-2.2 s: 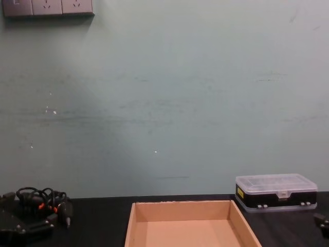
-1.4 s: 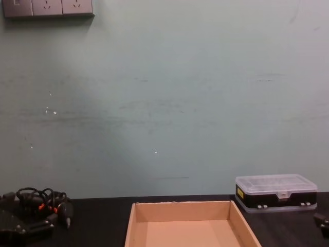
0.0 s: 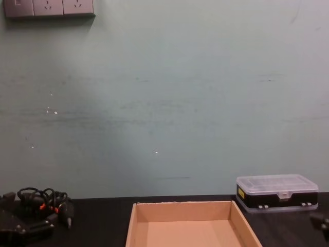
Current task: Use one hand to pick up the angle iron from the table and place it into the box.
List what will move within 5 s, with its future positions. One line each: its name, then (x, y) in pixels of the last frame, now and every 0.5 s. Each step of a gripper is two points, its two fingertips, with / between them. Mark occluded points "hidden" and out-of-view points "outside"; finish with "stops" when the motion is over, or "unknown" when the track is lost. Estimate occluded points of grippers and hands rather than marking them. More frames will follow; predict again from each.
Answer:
silver angle bracket: hidden hidden hidden hidden hidden hidden hidden hidden hidden (270, 229) (243, 216)
robot's right gripper: (314, 216)/outside outside outside outside outside outside outside outside outside (282, 208)/(285, 207) (247, 209)/(249, 208)

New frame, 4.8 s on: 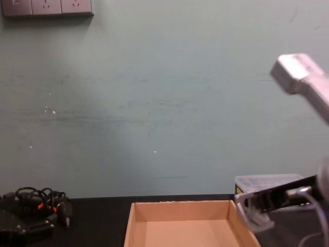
silver angle bracket: (253, 212) (228, 222) (220, 224) (224, 239) stops
robot's right gripper: (260, 200)/(263, 200) (233, 213)/(235, 212) (223, 216)/(225, 215) (218, 218)/(230, 214) (209, 218)/(239, 209) (211, 204)/(251, 191) outside/(298, 239) outside outside outside outside

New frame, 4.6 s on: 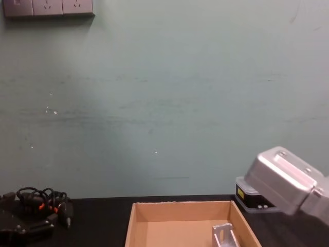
silver angle bracket: hidden hidden hidden hidden hidden (202, 219) (192, 225) (182, 232) (174, 240) stops
robot's right gripper: outside outside outside outside outside (190, 213)/(203, 207) (174, 220)/(185, 215) (172, 231)/(183, 226) (164, 233)/(189, 223) (159, 235)/(194, 220) (162, 229)/(199, 212)

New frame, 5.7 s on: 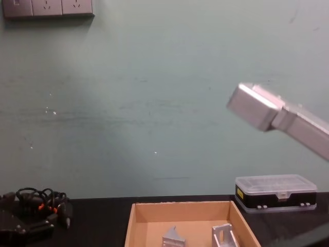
silver angle bracket: hidden hidden hidden hidden hidden hidden hidden (196, 206) (195, 214) (191, 223) (190, 226)
robot's right gripper: outside outside outside outside outside outside (197, 234)/(201, 231) (201, 199)/(205, 198) (198, 208)/(202, 206) (194, 214)/(197, 213) (192, 219)/(195, 218)

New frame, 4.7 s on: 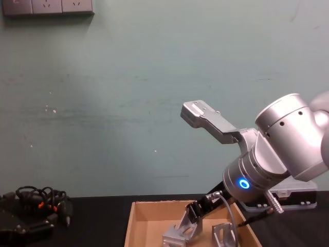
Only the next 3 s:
robot's right gripper: (192, 218)/(195, 216) (191, 219)/(195, 217) (184, 223)/(201, 215) (176, 219)/(206, 204) (190, 201)/(226, 187) (221, 227)/(262, 208) (229, 237)/(270, 215)

